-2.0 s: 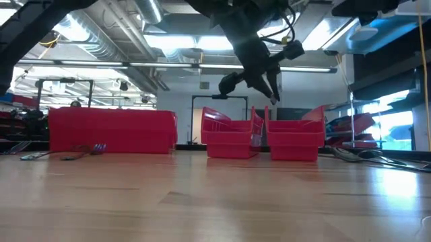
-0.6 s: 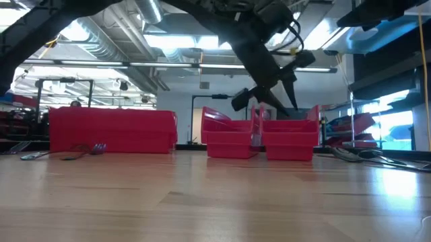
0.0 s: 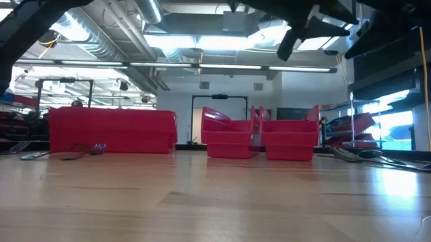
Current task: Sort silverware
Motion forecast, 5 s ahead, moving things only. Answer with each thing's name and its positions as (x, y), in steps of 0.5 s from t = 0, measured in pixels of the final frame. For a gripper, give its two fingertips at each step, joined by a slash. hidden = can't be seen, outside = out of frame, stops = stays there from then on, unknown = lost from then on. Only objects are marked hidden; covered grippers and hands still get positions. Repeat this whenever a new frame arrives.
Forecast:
metal spoon: (374, 161) (374, 161) (374, 161) (374, 161) (374, 161) (374, 161) (373, 160) (375, 156) (380, 155) (381, 161) (381, 163)
robot's left gripper: (350, 31)/(357, 23) (353, 13)/(357, 9) (311, 17)/(311, 16) outside (271, 21)/(271, 21) (265, 47)/(265, 46) (259, 66)/(259, 65) (252, 80)/(253, 80) (250, 86)/(250, 85) (243, 88)/(243, 88) (247, 84)/(247, 84)
robot's right gripper: (345, 59)/(345, 60) (331, 68)/(332, 70) (332, 67)/(332, 67) (340, 112)/(340, 112) (328, 122)/(328, 122) (347, 141)/(347, 141) (341, 156)/(341, 156) (343, 159)/(343, 159) (349, 162)/(349, 162) (350, 150)/(350, 150) (342, 102)/(342, 102)

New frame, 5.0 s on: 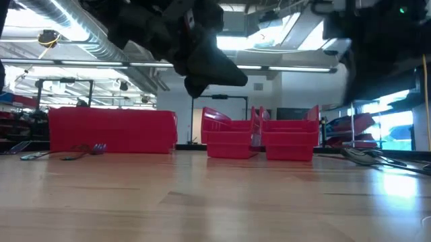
metal spoon: (381, 163) (381, 163) (381, 163) (374, 155) (367, 147) (352, 150) (326, 170) (326, 170) (326, 170) (326, 170) (326, 163)
robot's left gripper: (247, 84)/(247, 84) (229, 112)/(229, 112) (211, 142)/(211, 142) (201, 133)/(201, 133) (200, 133)/(200, 133) (194, 132)/(194, 132) (133, 117)/(133, 117) (136, 28)/(136, 28) outside (152, 39)/(152, 39) (184, 76)/(184, 76)
robot's right gripper: (342, 102)/(342, 102) (381, 139)/(381, 139) (365, 149)/(365, 149) (352, 163)/(352, 163) (358, 169)/(358, 169) (355, 165)/(355, 165) (325, 136)/(325, 136) (312, 60)/(312, 60) (354, 129)/(354, 129) (361, 134)/(361, 134) (355, 165)/(355, 165)

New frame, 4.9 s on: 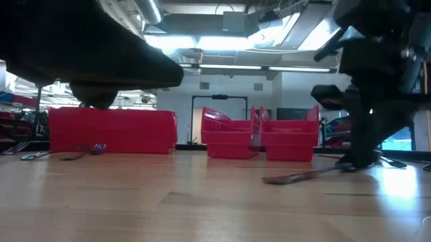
metal spoon: (325, 171) (330, 134) (315, 136) (311, 137) (307, 138) (307, 138) (306, 138) (300, 141) (300, 141) (296, 143) (296, 144)
robot's left gripper: (182, 76)/(182, 76) (200, 78)/(200, 78) (217, 123)/(231, 95) (240, 118)/(264, 59) (248, 135)/(277, 86) (253, 134)/(281, 84) (252, 149)/(281, 99) (258, 148)/(287, 98) (251, 151)/(280, 105) (257, 145)/(276, 115) (259, 140)/(271, 122)
robot's right gripper: (357, 158)/(357, 158) (355, 170)/(355, 170) (355, 170)/(355, 170) (358, 171)/(358, 171) (357, 171)/(357, 171) (352, 169)/(352, 169) stops

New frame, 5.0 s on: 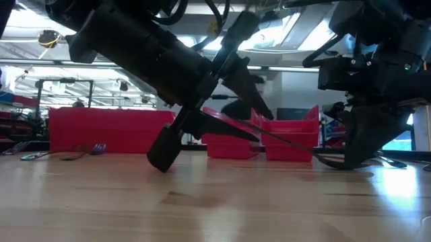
metal spoon: (296, 144) (296, 144) (298, 144) (299, 144) (307, 143) (302, 89) (290, 40) (266, 24) (229, 20) (215, 50) (220, 104)
robot's left gripper: (259, 140)/(271, 122) (259, 142)/(270, 125) (260, 140)/(269, 127) (265, 133)/(265, 133) (272, 120)/(272, 120) (279, 80)/(279, 80) (266, 33)/(266, 33) (231, 29)/(231, 29) (220, 28)/(220, 28) (201, 34)/(201, 34) (207, 59)/(210, 57)
robot's right gripper: (350, 168)/(350, 168) (350, 168)/(350, 168) (350, 168)/(350, 168) (355, 168)/(355, 168) (344, 98)/(338, 102) outside/(332, 6) outside stops

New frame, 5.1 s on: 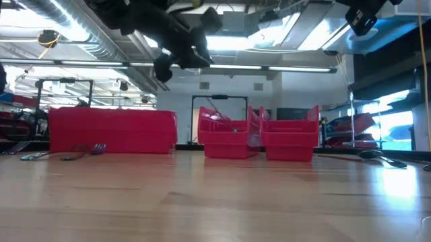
small red plastic bin: (290, 134) (290, 134) (290, 134) (290, 134) (290, 134) (290, 134) (290, 134) (284, 134) (278, 134) (273, 134) (272, 134)
small red plastic bin: (230, 134) (230, 134) (230, 134) (230, 134) (230, 134) (230, 134) (230, 134) (227, 134) (224, 133) (221, 133) (219, 133)
robot's left gripper: (211, 64)/(213, 62) (211, 53)/(213, 52) (211, 48)/(213, 47) (226, 47)/(226, 47) (226, 50)/(226, 50) (224, 59)/(224, 59) (220, 64)/(220, 64) (220, 65)/(220, 65) (219, 69)/(219, 69) stops
robot's right gripper: outside outside outside outside outside (331, 61)/(333, 65) (355, 96)/(358, 102) (377, 129)/(408, 131) (371, 143)/(402, 142) (366, 161)/(397, 159) (377, 161)/(393, 160)

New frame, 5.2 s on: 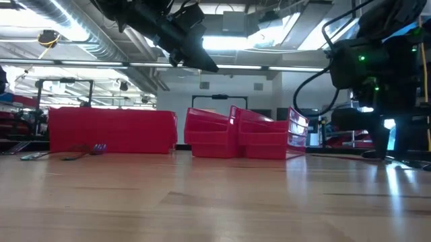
metal spoon: (390, 158) (392, 158) (390, 157) (359, 115) (326, 70) hidden hidden hidden hidden hidden hidden
robot's left gripper: (217, 72)/(217, 72) (218, 70)/(218, 70) (218, 71)/(218, 71) (218, 70)/(218, 70) (224, 63)/(224, 63) (250, 28)/(251, 25) (271, 17)/(270, 0) (284, 7)/outside (282, 12)/outside (282, 7)/outside (282, 1)/outside
robot's right gripper: (383, 159)/(397, 158) (384, 158)/(387, 157) (383, 157)/(383, 157) (368, 124)/(368, 124) (320, 67)/(320, 67) (293, 19)/(293, 19) outside outside outside outside outside

